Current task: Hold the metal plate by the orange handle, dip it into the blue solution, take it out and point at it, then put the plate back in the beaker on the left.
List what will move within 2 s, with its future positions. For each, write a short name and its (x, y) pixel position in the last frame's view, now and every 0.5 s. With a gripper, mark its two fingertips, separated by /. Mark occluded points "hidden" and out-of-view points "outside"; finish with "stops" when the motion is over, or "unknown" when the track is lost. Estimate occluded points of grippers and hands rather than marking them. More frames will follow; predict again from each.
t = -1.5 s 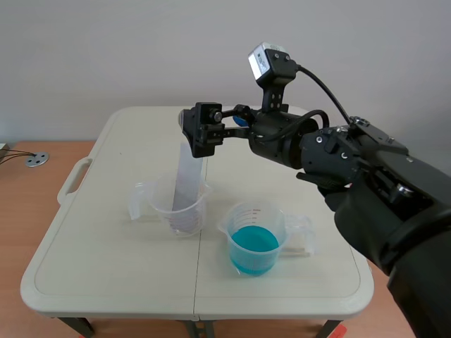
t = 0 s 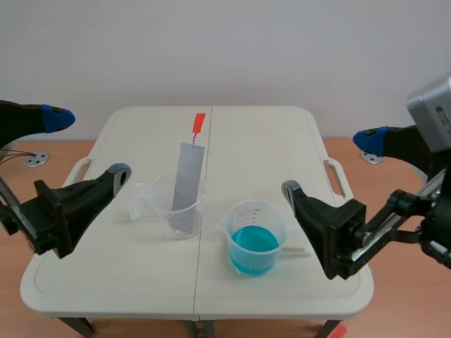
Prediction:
robot's left gripper: (68, 124)/(119, 167) (115, 144)/(161, 199) (114, 151)/(159, 207) stops
robot's right gripper: (299, 183)/(365, 142) (303, 215)/(370, 171) stops

